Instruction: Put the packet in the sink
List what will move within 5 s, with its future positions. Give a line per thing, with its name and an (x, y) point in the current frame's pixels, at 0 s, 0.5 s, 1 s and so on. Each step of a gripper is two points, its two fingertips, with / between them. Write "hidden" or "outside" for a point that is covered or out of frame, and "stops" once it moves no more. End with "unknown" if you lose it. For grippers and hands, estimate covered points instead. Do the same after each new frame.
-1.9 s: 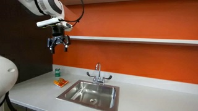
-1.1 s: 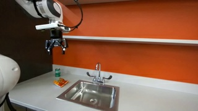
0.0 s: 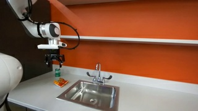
gripper: (61, 67)/(50, 67) (62, 73)/(52, 73) (63, 76)/(53, 76) (64, 79)/(54, 80) (63, 80)/(54, 80) (63, 80)/(54, 80) (65, 81)/(56, 81) (66, 81)/(57, 81) (64, 82)/(59, 82) (63, 81)/(62, 81) (63, 81)/(63, 81)

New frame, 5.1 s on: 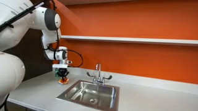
orange snack packet: (63, 81) (64, 78) (66, 78) (71, 78) (76, 79) (79, 82) (81, 87) (83, 91) (83, 95) (83, 98) (83, 100)
gripper: (63, 80)/(63, 80) (64, 77)/(64, 77) (66, 77)/(66, 77) (71, 77)/(70, 77) (76, 78)/(76, 78) (82, 80)/(82, 80) (85, 83)/(85, 83) (84, 89)/(83, 89) (83, 95)/(83, 95) (83, 98)/(83, 98) (83, 100)/(83, 100)

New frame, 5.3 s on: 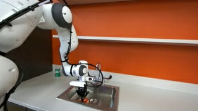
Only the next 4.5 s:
gripper: (83, 102)/(82, 101) (83, 103)/(82, 102) (87, 100)/(81, 99) (89, 93)/(81, 91) (89, 90)/(81, 88) (86, 88)/(78, 86) (79, 88)/(70, 86) (74, 84)/(65, 84) (72, 82)/(63, 81) (72, 81)/(62, 80)

